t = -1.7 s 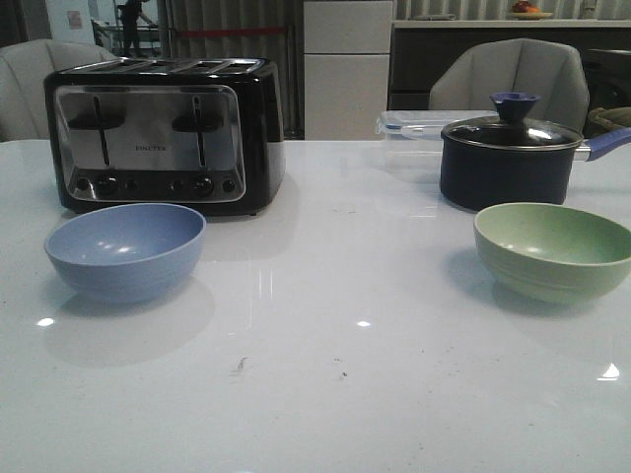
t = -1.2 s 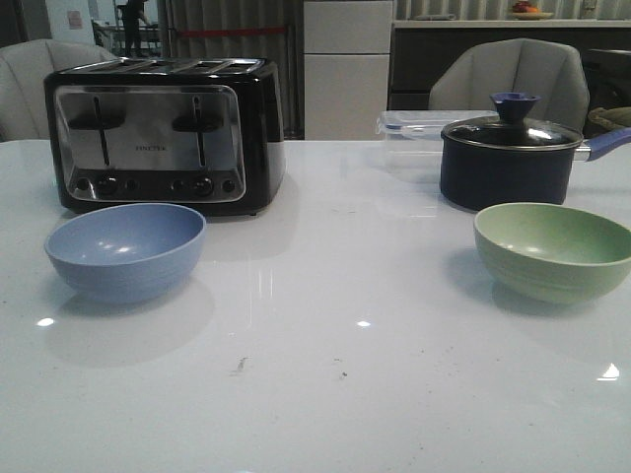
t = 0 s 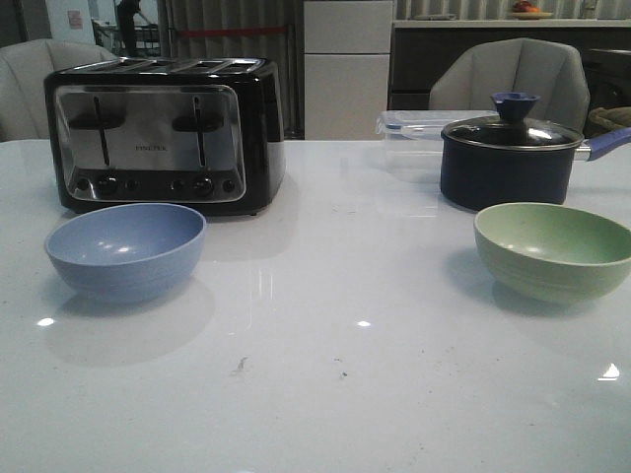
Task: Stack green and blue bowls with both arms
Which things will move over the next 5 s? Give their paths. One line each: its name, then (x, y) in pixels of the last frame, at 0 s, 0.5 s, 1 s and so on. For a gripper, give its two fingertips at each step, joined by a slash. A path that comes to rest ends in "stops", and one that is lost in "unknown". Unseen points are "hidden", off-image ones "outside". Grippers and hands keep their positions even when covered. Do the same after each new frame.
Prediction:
green bowl: (555, 252) (555, 252) (555, 252) (555, 252) (554, 252) (549, 251) (486, 161) (418, 209) (350, 261) (294, 304) (294, 304)
robot's right gripper: outside outside outside outside (593, 254)/outside (610, 257)/outside (543, 155)/(565, 155) (374, 233)/(393, 231) (343, 289)/(379, 283) (379, 144)/(426, 138) (550, 173)/(604, 157)

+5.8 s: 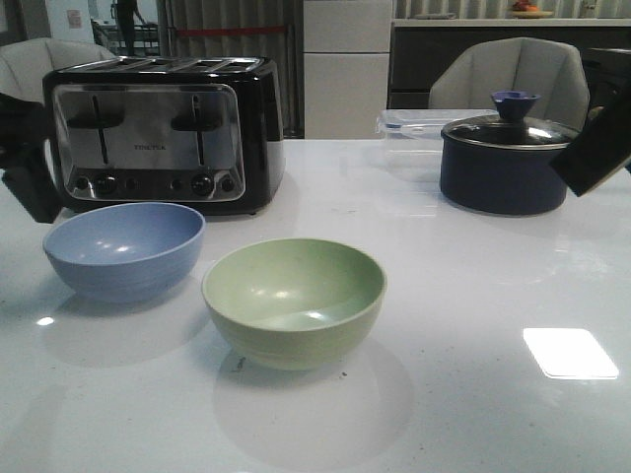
blue bowl: (125, 252) (125, 252) (128, 253) (123, 254) (170, 175) (282, 194) (287, 226) (291, 258) (293, 276) stops
robot's left gripper: outside/(38, 228) (48, 241)/(107, 246) (63, 252)/(84, 254) (61, 243)/(74, 245) (112, 159)/(124, 160) (217, 160)/(229, 163) (232, 221)/(244, 224) (232, 241)/(250, 247) (193, 173)/(222, 184) (9, 59)/(43, 70) outside

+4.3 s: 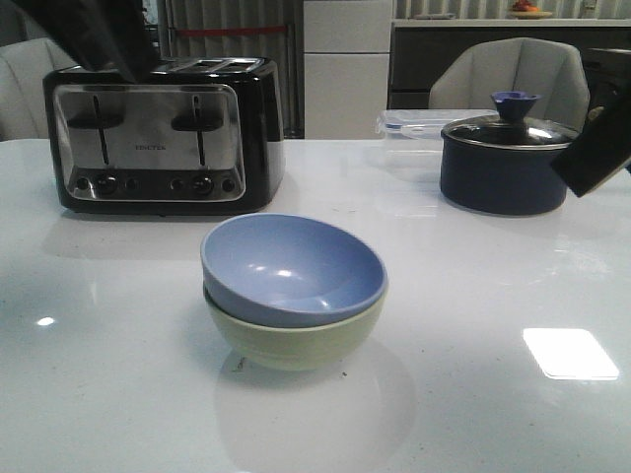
robot's left gripper: (109, 80)/(142, 90) outside outside outside outside outside outside outside stops
robot's right gripper: (566, 186)/(619, 169) (566, 186)/(619, 169) (579, 182)/(608, 172) (583, 180)/(604, 174) (583, 181)/(604, 174) (583, 181)/(604, 174) (583, 181)/(604, 174) (583, 181)/(604, 174) (586, 178)/(607, 172) outside outside

